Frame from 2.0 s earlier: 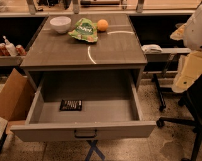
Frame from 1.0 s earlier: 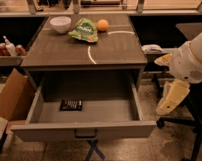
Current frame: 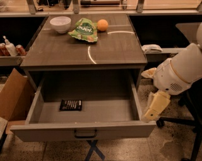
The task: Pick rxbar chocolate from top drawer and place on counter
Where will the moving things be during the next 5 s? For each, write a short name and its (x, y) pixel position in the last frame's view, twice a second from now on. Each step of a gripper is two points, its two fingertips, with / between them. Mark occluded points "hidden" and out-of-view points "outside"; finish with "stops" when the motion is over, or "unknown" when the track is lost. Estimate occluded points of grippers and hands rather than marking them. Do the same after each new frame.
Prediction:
white gripper with yellow fingers: (144, 120)/(142, 74) (134, 120)/(134, 78) (123, 119)/(126, 81) (114, 118)/(119, 81) (107, 118)/(113, 82) (100, 116)/(107, 82) (93, 115)/(101, 82) (85, 113)/(94, 82) (85, 113)/(93, 82) (81, 112)/(90, 82) (76, 114)/(85, 84)

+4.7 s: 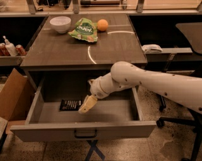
white gripper with yellow fingers: (80, 112)/(88, 81) (75, 115)/(83, 85) (70, 117)/(77, 88) (68, 117)/(75, 91) (68, 112)/(72, 96) (68, 110)/(71, 97) stops

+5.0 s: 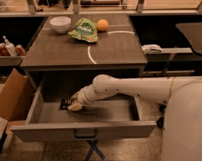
black rxbar chocolate bar: (71, 104) (71, 104) (72, 103) (73, 100) (74, 97) (78, 90) (80, 86) (82, 79) (84, 64) (86, 51) (89, 48)
white gripper with yellow fingers: (68, 108)/(71, 98) (68, 108)/(71, 98) (69, 107)/(71, 96) (70, 105)/(71, 94) (71, 103)/(72, 91) (75, 97)/(76, 83) (76, 92)/(78, 78) (78, 85)/(79, 71) (81, 69)/(83, 57) (83, 56)/(87, 44) (84, 49)/(91, 36)

